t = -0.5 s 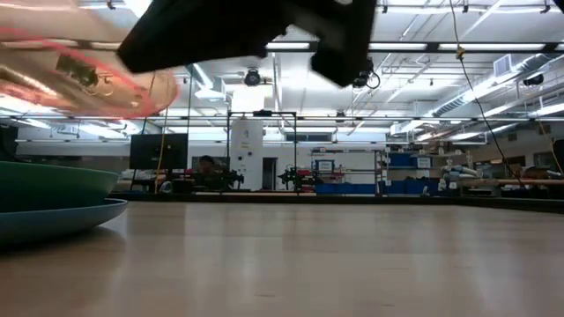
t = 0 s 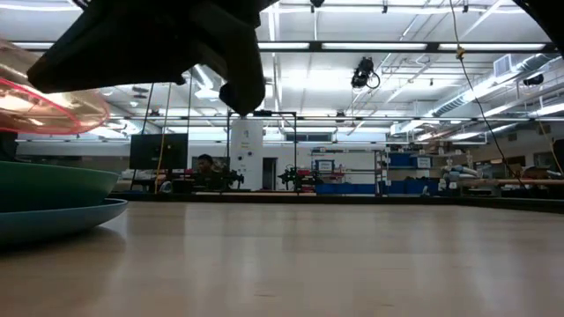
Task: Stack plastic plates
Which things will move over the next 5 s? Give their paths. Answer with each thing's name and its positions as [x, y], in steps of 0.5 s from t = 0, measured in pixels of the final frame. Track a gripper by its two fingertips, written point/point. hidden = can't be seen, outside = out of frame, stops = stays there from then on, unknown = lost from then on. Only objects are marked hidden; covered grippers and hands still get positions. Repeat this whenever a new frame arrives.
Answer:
robot's left gripper: outside outside outside outside [101, 25]/[99, 23] [81, 45]/[79, 44] [69, 36]/[68, 35] [11, 2]/[9, 1] outside stops
robot's right gripper: [50, 75]/[50, 75] [41, 109]/[38, 105] [55, 123]/[43, 99] [157, 105]/[149, 99] [232, 64]/[229, 66] [323, 22]/[319, 32] [368, 32]/[365, 44] [401, 40]/[397, 52] [396, 60]/[393, 69] stops

